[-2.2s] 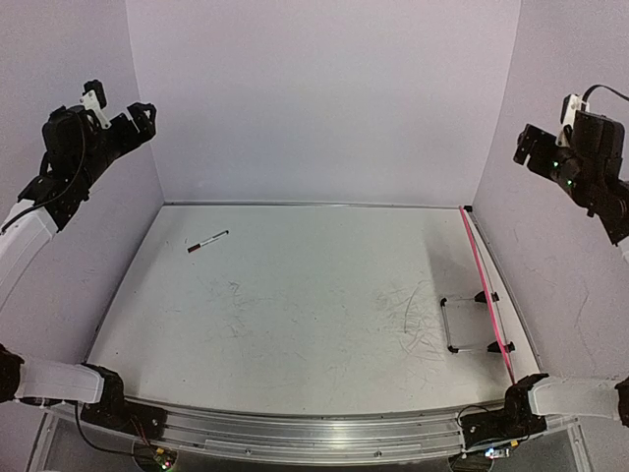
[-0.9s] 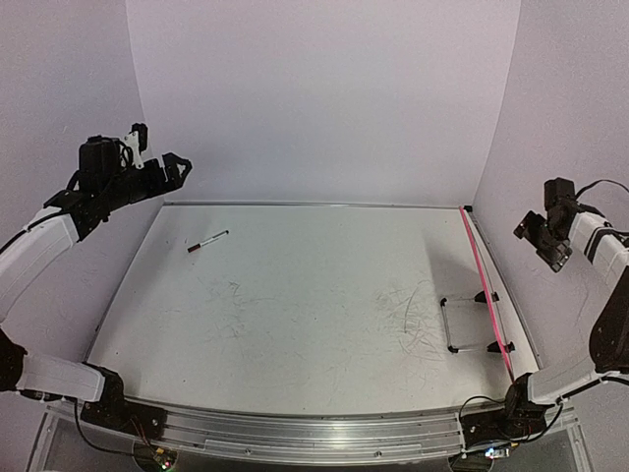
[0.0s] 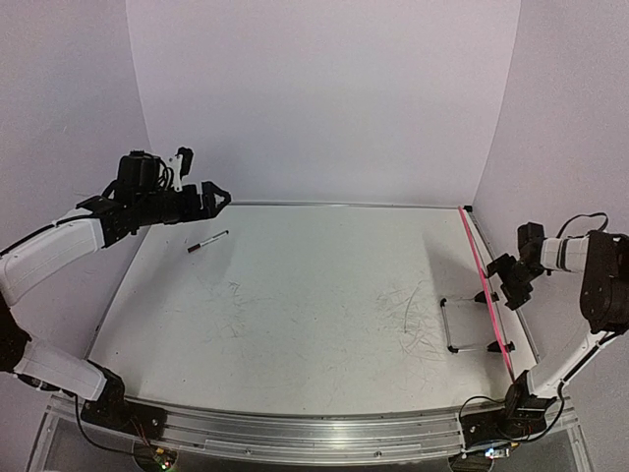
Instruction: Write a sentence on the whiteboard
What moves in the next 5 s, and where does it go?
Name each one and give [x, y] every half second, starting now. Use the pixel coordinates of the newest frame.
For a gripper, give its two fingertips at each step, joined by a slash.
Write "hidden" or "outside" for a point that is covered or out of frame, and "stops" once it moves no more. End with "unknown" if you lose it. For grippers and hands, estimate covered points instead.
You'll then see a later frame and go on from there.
pink-framed whiteboard on stand: [484, 296] [481, 295] [477, 294] [478, 294] [476, 294] [471, 295] [433, 298] [384, 296] [374, 295] [374, 295] [352, 290]
left gripper: [230, 199]/[229, 196] [238, 205]/[237, 202] [310, 259]/[310, 255] [395, 329]/[396, 325] [408, 341]/[409, 337] [392, 325]/[392, 321] [361, 292]/[361, 288] [332, 244]/[331, 240] [338, 222]/[337, 217] [347, 235]/[346, 230] [340, 225]/[340, 221]
right gripper: [488, 275]/[487, 267] [484, 270]/[483, 262] [482, 270]/[482, 263] [491, 281]/[490, 275] [491, 291]/[491, 284] [483, 296]/[483, 288] [450, 297]/[451, 292] [404, 291]/[405, 285] [402, 284]/[402, 279] [420, 338]/[417, 330] [388, 346]/[384, 337]

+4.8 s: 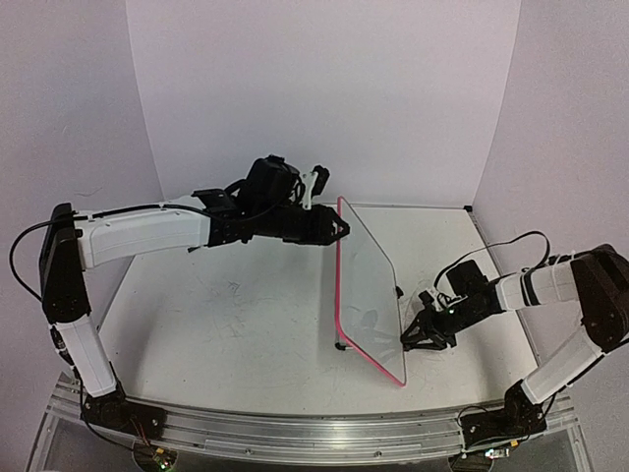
pink-framed whiteboard on stand: [369, 292] [328, 287] [310, 284] [311, 284] [310, 283] [307, 282] [307, 282] [306, 281] [306, 281] [302, 276] [302, 260]
left gripper: [349, 231]/[348, 226] [327, 217]/[327, 212] [317, 217]/[317, 211] [312, 214]/[313, 208] [278, 183]/[278, 178] [272, 189]/[272, 184] [275, 192]/[275, 187] [269, 216]/[269, 211] [262, 227]/[261, 222] [247, 218]/[247, 213] [224, 220]/[223, 215]
right gripper: [404, 347]/[402, 338] [365, 344]/[358, 336] [360, 322]/[355, 316] [382, 314]/[377, 307] [371, 315]/[366, 306] [374, 306]/[369, 299] [370, 310]/[365, 298] [366, 334]/[360, 326] [347, 366]/[342, 356] [324, 365]/[318, 355] [285, 362]/[278, 349]

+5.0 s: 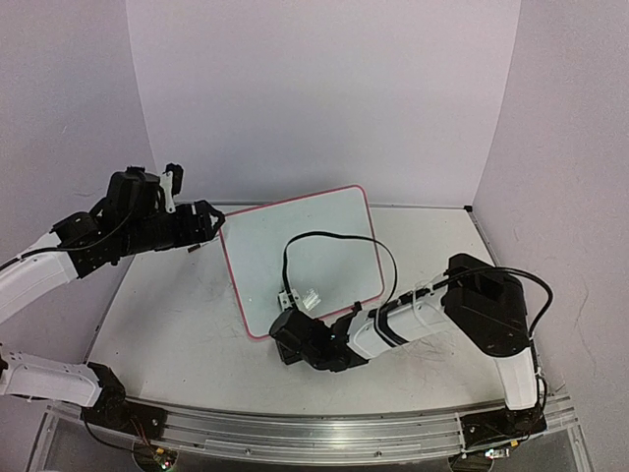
pink-framed whiteboard on stand: [302, 260] [302, 260] [299, 260] [296, 259] [338, 262] [347, 262] [346, 262] [349, 262] stops
left gripper: [224, 220]/[223, 215] [225, 227]/[223, 222] [225, 238]/[223, 233] [225, 247]/[223, 242] [228, 242]/[225, 236] [219, 230]/[216, 225] [238, 256]/[236, 250] [246, 272]/[245, 261] [255, 288]/[254, 272] [214, 237]/[214, 223] [219, 241]/[216, 229]
right gripper: [285, 362]/[278, 349] [333, 346]/[324, 325] [344, 338]/[336, 318] [352, 331]/[344, 313] [381, 343]/[377, 324] [390, 342]/[388, 320] [394, 325]/[392, 306] [409, 318]/[406, 295] [424, 311]/[421, 285] [426, 296]/[418, 265] [445, 300]/[430, 265]

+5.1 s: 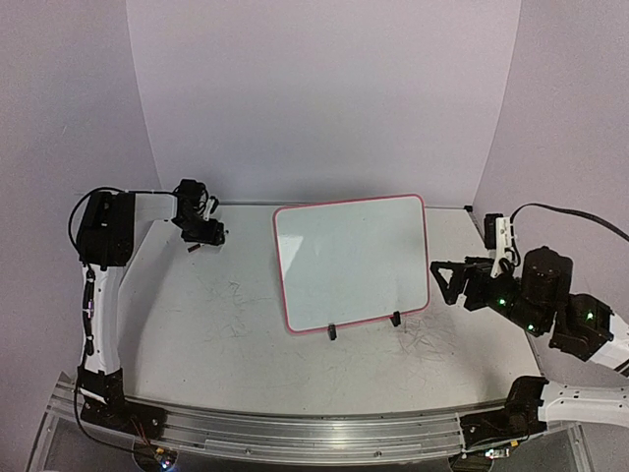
white marker pen: [209, 241] [207, 243] [199, 245] [273, 259] [311, 271] [319, 281] [333, 283] [339, 279] [348, 271] [365, 252] [376, 244]
dark red marker cap: [194, 248] [196, 255] [192, 262] [255, 284] [288, 289] [294, 300] [308, 299] [313, 294] [307, 287] [269, 276] [233, 260]
left gripper: [221, 243]/[217, 231] [208, 246]/[205, 242] [200, 245]/[198, 241] [274, 263]/[273, 257] [313, 273]/[312, 268] [318, 287]/[317, 281] [317, 296]/[321, 283] [320, 301]/[321, 292] [311, 302]/[310, 295] [274, 290]/[272, 284] [237, 282]/[233, 276]
right gripper: [448, 301]/[431, 265] [432, 292]/[417, 260] [392, 269]/[378, 243] [327, 238]/[320, 230] [325, 250]/[321, 244] [321, 270]/[318, 265] [336, 269]/[333, 264] [342, 265]/[340, 260] [352, 257]/[350, 252] [371, 239]/[369, 234] [382, 231]/[380, 226]

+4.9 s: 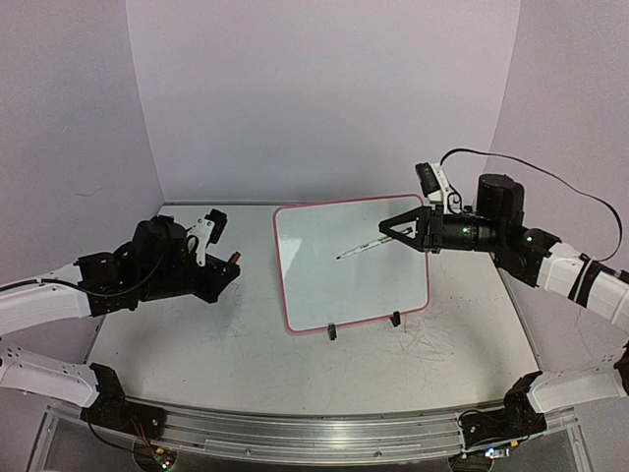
white marker pen: [374, 243] [379, 247] [380, 249] [373, 256] [361, 265] [352, 270] [348, 273] [343, 278] [340, 285] stops
dark red marker cap: [233, 260] hidden hidden hidden [216, 307] stops
left gripper: [240, 272]/[237, 266] [228, 307]/[222, 303] [227, 317]/[216, 313] [252, 263]/[248, 258] [308, 255]/[307, 249] [327, 279]/[326, 272] [335, 292]/[334, 285] [328, 297]/[327, 290] [325, 302]/[325, 295] stops
right gripper: [380, 230]/[379, 225] [385, 233]/[383, 228] [385, 235]/[384, 230] [378, 242]/[377, 237] [366, 251]/[364, 246] [355, 256]/[353, 251] [351, 258]/[349, 253] [353, 273]/[351, 268] [344, 286]/[342, 279] [334, 293]/[331, 286] [329, 293]/[326, 287]

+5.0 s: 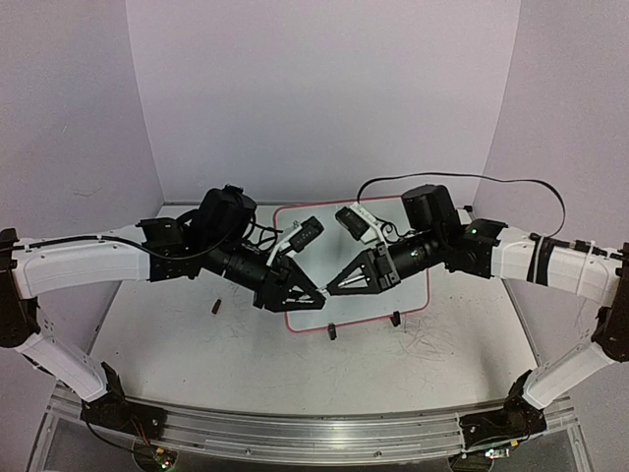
white marker pen: [336, 287] [376, 259] [430, 235] [457, 228] [448, 233] [434, 232] [431, 222] [428, 226] [424, 235] [417, 237] [410, 239]
left gripper: [322, 306]/[324, 296] [300, 263]/[300, 256] [270, 253]/[268, 247] [257, 252]/[256, 246] [263, 257]/[261, 252] [272, 261]/[270, 256] [283, 261]/[281, 256] [284, 251]/[282, 246] [281, 247]/[280, 242] stops
right gripper: [329, 293]/[326, 287] [369, 265]/[367, 260] [424, 238]/[422, 233] [451, 230]/[450, 225] [441, 236]/[441, 231] [426, 236]/[425, 231] [425, 226]/[424, 221] [421, 230]/[420, 224] [416, 238]/[416, 233] [409, 241]/[409, 236] [402, 243]/[402, 238]

